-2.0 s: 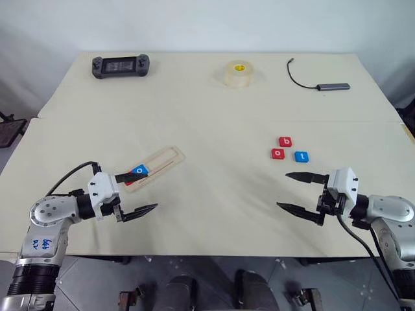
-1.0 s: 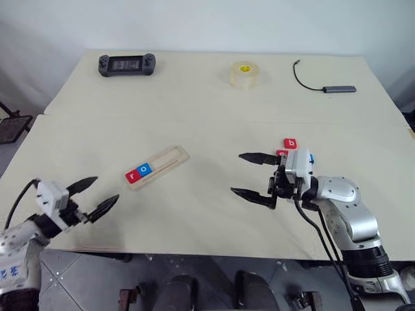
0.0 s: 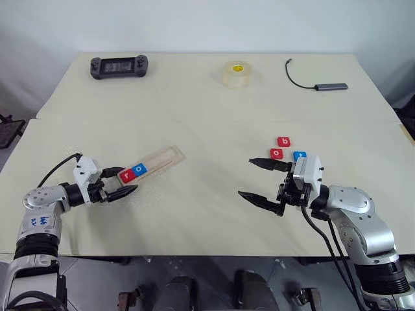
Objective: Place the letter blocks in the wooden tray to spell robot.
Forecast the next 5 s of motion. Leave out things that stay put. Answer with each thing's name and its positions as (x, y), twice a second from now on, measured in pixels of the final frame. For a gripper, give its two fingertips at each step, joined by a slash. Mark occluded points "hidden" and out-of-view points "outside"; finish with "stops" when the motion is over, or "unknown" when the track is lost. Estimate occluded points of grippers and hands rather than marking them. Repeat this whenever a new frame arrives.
wooden tray: (150, 167) (199, 172) (244, 184) (243, 183) (242, 183) (244, 184) (243, 183) stops
red letter r block: (128, 176) (173, 176) (218, 180) (217, 180) (216, 179) (218, 179) (217, 179) stops
blue letter o block: (139, 170) (186, 173) (231, 181) (230, 180) (229, 180) (231, 180) (230, 180) stops
red letter b block: (283, 141) (294, 144) (289, 143) (289, 143) (286, 142) (289, 143) (288, 143) (286, 142) (284, 141) (298, 144) (289, 182)
red letter o block: (276, 154) (286, 156) (281, 155) (281, 155) (279, 154) (282, 155) (281, 154) stops
blue letter t block: (300, 156) (310, 160) (305, 158) (305, 158) (303, 158) (305, 158) (305, 158) hidden hidden (302, 157) (301, 156)
left gripper: (126, 168)/(139, 186) (174, 167)/(181, 190) (220, 170)/(222, 194) (195, 168)/(196, 194) (174, 168)/(181, 194) (169, 166)/(181, 193) (171, 163)/(184, 189) (174, 162)/(187, 189) (176, 164)/(189, 192) (183, 164)/(194, 192) (191, 167)/(199, 196)
right gripper: (248, 160)/(237, 191) (279, 168)/(264, 196) (325, 198)/(303, 222) (345, 203)/(318, 223) (335, 164)/(307, 178) (318, 153)/(293, 162) (312, 146)/(287, 154) (302, 139)/(280, 145) (292, 138)/(275, 143) (306, 143)/(291, 146) (297, 183)/(282, 185)

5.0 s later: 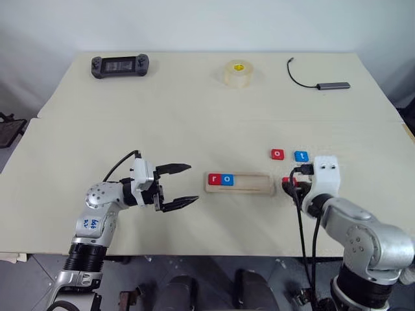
red letter b block: (289, 182) (289, 185) (292, 187) (292, 181) (246, 179) (244, 180) stops
right gripper: (297, 183)/(282, 185) (297, 173)/(283, 191) (291, 174)/(287, 198) (292, 174)/(289, 188) (245, 172)/(245, 186) (239, 166)/(239, 189) (259, 177)/(258, 185) (246, 179)/(246, 182) (278, 170)/(272, 183) (366, 194)/(335, 206) (346, 178)/(317, 188)

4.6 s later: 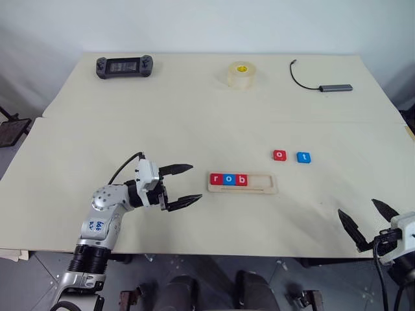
red letter o block: (279, 155) (282, 156) (283, 156) (281, 155) (282, 155) (290, 156) (299, 172) (299, 190) (299, 190) (292, 187) (262, 176)
left gripper: (193, 167)/(203, 195) (193, 167)/(204, 195) (193, 167)/(204, 195) (192, 168)/(204, 196) (192, 167)/(204, 195) (194, 166)/(206, 194) (199, 166)/(209, 195) (202, 170)/(209, 201) (202, 175)/(207, 207) (200, 174)/(207, 206) (198, 174)/(206, 205)
right gripper: (372, 199)/(338, 209) (339, 173)/(312, 182) (311, 151)/(288, 160) (300, 149)/(277, 156) (292, 152)/(272, 154) (299, 156)/(283, 158) (310, 172)/(290, 174) (308, 186)/(289, 195) (300, 179)/(297, 201) (290, 180)/(289, 195) (259, 169)/(260, 184)

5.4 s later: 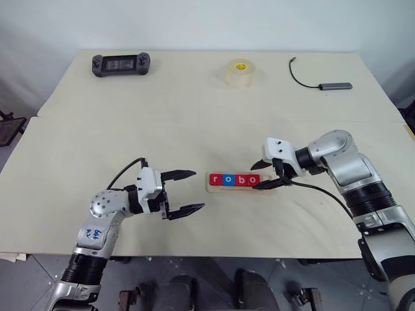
blue letter t block: hidden (309, 159) (306, 157) (305, 157) (304, 158) (304, 167) (297, 187) (297, 187) (296, 187) (287, 184) (265, 180)
left gripper: (196, 173)/(205, 204) (197, 172)/(206, 204) (193, 167)/(203, 195) (192, 166)/(203, 194) (193, 167)/(205, 196) (196, 167)/(206, 196) stops
right gripper: (250, 170)/(252, 188) (283, 163)/(277, 187) (344, 181)/(318, 195) (333, 165)/(305, 172) (314, 156)/(291, 158) (312, 165)/(296, 167) (305, 185)/(288, 188) (301, 183)/(290, 190) (296, 181)/(293, 193) (285, 177)/(284, 191) (262, 172)/(263, 187)

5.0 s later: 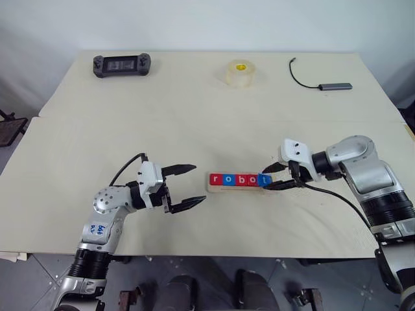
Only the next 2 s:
left gripper: (197, 167)/(207, 196) (197, 167)/(207, 197) (198, 167)/(207, 197) (195, 168)/(205, 197) (182, 170)/(193, 199)
right gripper: (262, 172)/(263, 187) (261, 168)/(262, 188) (256, 174)/(257, 176) (266, 180)/(266, 184) (295, 178)/(293, 190)

